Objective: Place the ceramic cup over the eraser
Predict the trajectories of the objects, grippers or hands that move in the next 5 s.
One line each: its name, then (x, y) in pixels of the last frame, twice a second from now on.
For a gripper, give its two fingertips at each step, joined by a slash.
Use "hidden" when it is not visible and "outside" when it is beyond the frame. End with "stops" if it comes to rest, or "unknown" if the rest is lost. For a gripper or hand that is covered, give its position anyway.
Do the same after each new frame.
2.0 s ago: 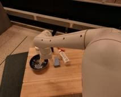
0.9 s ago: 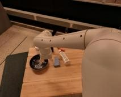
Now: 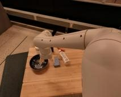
robot's right gripper: (42, 64)/(54, 62) (40, 56)/(52, 54) (38, 50)/(49, 46) (41, 49)/(52, 44) (35, 45)/(43, 38) (31, 39)/(39, 33) (30, 40)/(37, 33) (29, 43)/(36, 36) (31, 45)/(37, 38) (32, 48)/(37, 42) (31, 48)/(36, 41)

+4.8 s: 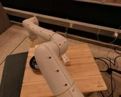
white ceramic cup: (38, 49) (38, 49) (38, 49) (38, 49) (38, 49) (38, 49) (39, 50) (39, 47) (39, 42) (39, 39) (41, 37)
robot's right gripper: (32, 48)/(38, 42) (32, 49)/(37, 42) (34, 50)/(39, 43) (35, 51)/(39, 44) (36, 52)/(39, 45) (36, 53)/(39, 47) (37, 50)/(38, 49) (38, 46)/(38, 46) (38, 41)/(38, 40) (38, 40)/(39, 39) (42, 35)/(42, 34)

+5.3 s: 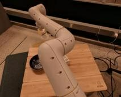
white ceramic cup: (44, 34) (48, 38) (51, 40) (51, 41) (50, 41) (50, 42) (50, 43) (50, 44) (50, 44) (50, 46) (51, 47)
robot's right gripper: (45, 34)/(45, 33) (48, 37)/(49, 37) (51, 39)/(52, 39) (50, 39)/(51, 39) (50, 40)/(50, 40) (49, 41)/(50, 41) (49, 43)/(50, 42) (50, 44)/(51, 43) (48, 43)/(49, 43) (49, 45)/(49, 45) (50, 46)/(51, 46)

